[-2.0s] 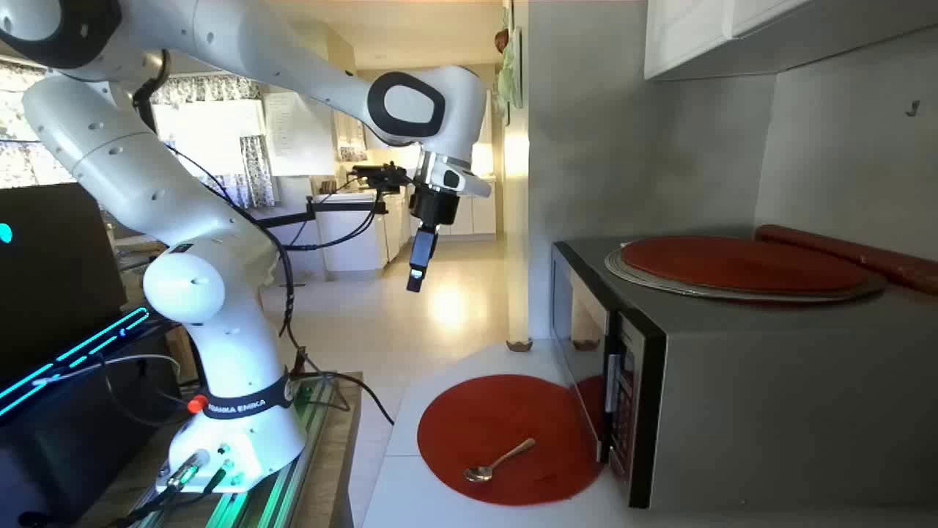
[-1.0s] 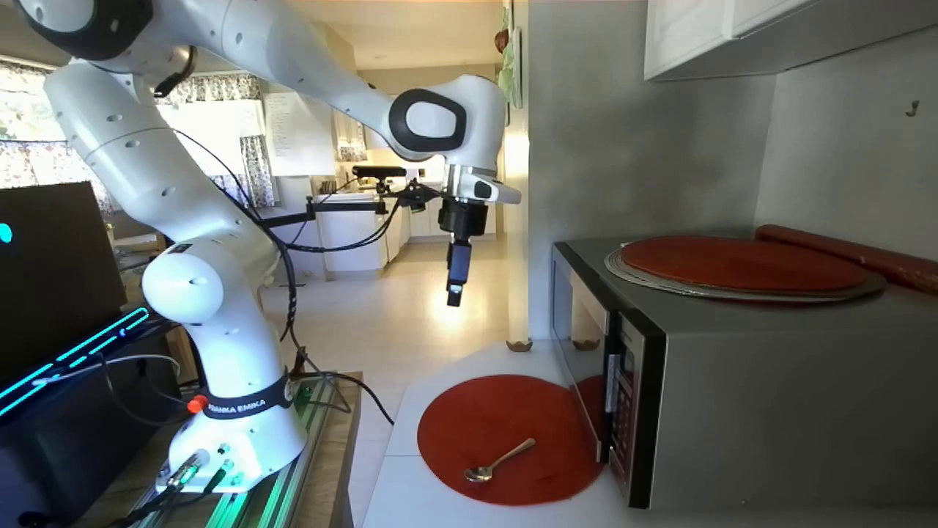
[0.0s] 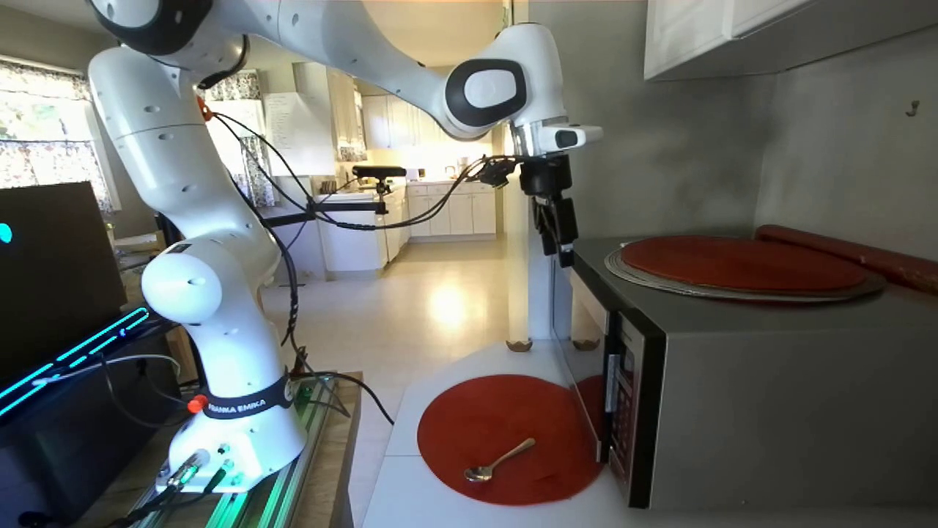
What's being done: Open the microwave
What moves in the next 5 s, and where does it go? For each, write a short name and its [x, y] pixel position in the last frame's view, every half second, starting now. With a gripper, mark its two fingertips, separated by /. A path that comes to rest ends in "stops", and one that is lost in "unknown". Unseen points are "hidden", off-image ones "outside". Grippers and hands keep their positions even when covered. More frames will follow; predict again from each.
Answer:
gripper: [568, 266]/[553, 256] [575, 266]/[560, 256] [600, 270]/[592, 265] [601, 276]/[601, 275] [610, 287]/[610, 287] [613, 289]/[612, 289] [599, 286]/[598, 286] [568, 265]/[568, 265] [581, 266]/[581, 266] [589, 288]/[589, 288] [614, 283]/[613, 283]

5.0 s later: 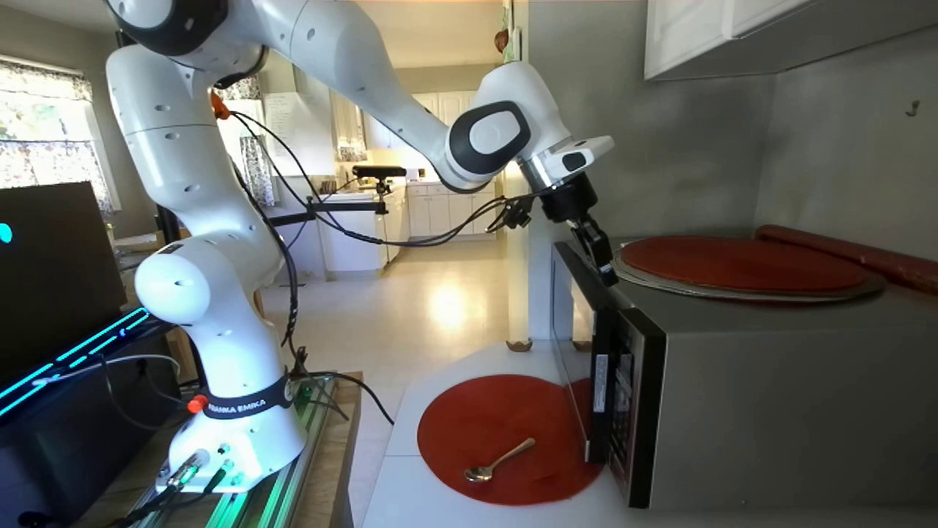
black microwave door: [577, 339] [577, 339] [576, 339] [568, 339] [557, 338] [554, 337] [554, 337] [554, 338] [553, 338] [536, 333] [504, 323]
gripper: [614, 283]/[613, 283] [618, 288]/[617, 287] [616, 301]/[616, 301] [597, 302]/[597, 302] [558, 262]/[558, 262] [564, 263]/[564, 263] [561, 281]/[561, 281] [567, 293]/[567, 293] [572, 298]/[572, 298] [538, 295]/[538, 294] [516, 270]/[516, 269]

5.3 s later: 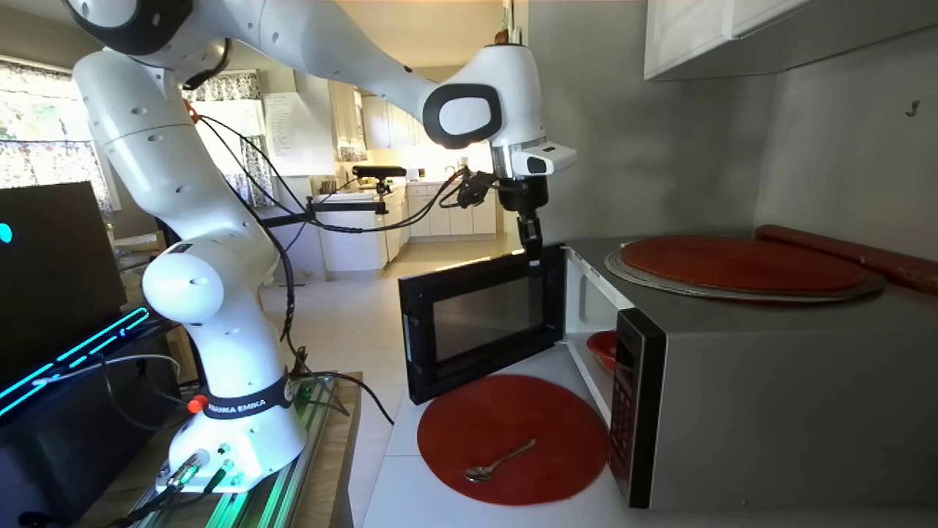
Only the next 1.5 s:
black microwave door: [487, 318] [478, 307] [475, 299] [475, 297]
gripper: [536, 277]/[535, 273] [544, 291]/[541, 282] [553, 274]/[546, 264] [555, 246]/[546, 240]

